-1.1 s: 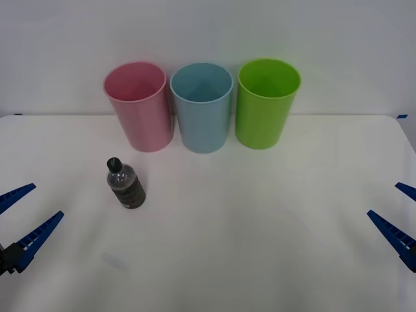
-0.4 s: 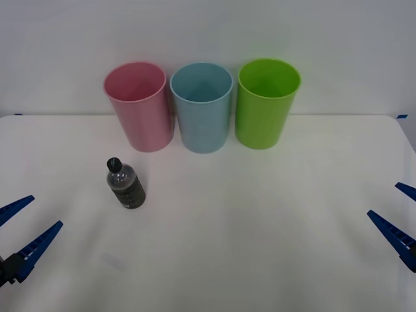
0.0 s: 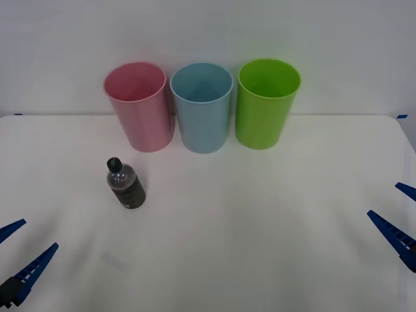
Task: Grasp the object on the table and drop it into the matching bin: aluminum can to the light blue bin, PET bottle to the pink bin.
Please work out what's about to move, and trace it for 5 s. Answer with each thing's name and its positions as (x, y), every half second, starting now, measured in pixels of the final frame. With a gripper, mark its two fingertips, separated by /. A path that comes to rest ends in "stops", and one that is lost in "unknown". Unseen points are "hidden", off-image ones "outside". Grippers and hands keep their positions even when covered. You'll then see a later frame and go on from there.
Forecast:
PET bottle with black cap: (126, 185) (126, 185) (126, 185) (126, 185) (126, 185) (126, 185) (126, 185) (125, 185) (122, 186) (100, 191) (65, 198)
robot's left gripper: (55, 245)/(25, 222) (80, 242)/(49, 222) (99, 224)/(69, 206) (116, 213)/(87, 196) (132, 201)/(102, 186) (144, 190)/(114, 176) (149, 186)/(120, 172) (144, 184)/(125, 174) (135, 182)/(129, 179) (115, 187)/(108, 184) (80, 194)/(73, 190)

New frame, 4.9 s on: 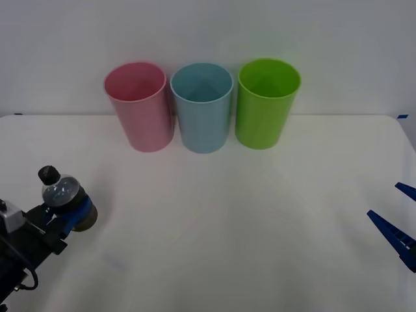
PET bottle with black cap: (70, 200) (40, 185) (27, 142) (52, 86) (90, 51) (119, 39) (130, 44) (143, 98) (143, 109) stops
robot's left gripper: (85, 194)/(78, 191) (57, 178)/(49, 175) (45, 132)/(37, 130) (62, 74)/(54, 73) (110, 45)/(102, 44) (134, 33)/(126, 32) (140, 33)/(128, 30) (152, 35)/(116, 28) (139, 48)/(105, 42) (95, 75)/(61, 70) (69, 126)/(37, 114)

